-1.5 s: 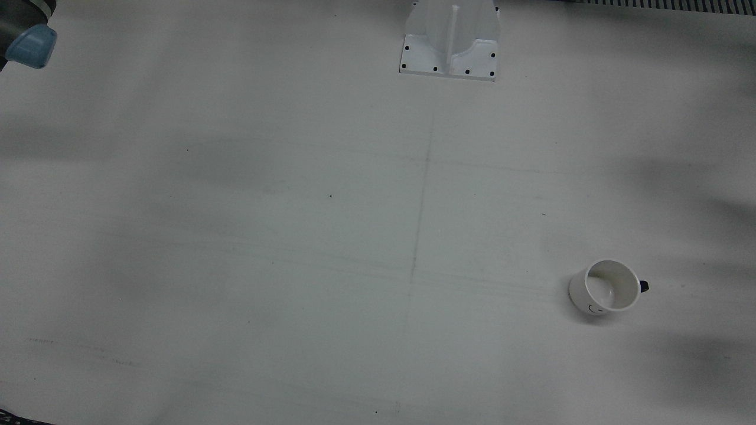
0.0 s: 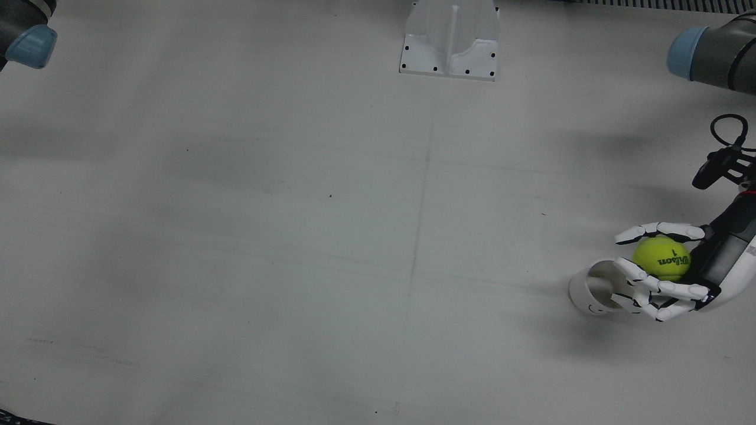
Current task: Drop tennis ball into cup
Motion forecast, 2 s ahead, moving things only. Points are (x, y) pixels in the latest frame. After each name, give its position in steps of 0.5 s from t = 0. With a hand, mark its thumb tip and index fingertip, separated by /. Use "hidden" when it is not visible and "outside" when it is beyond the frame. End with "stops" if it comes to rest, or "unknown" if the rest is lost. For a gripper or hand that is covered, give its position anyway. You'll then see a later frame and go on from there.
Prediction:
yellow tennis ball: (661, 260) (641, 271) (620, 282) (599, 293) (600, 293)
robot hand: (617, 241)/(615, 262) (617, 241)/(617, 288) (617, 241)/(619, 314) (618, 241)/(621, 340) outside

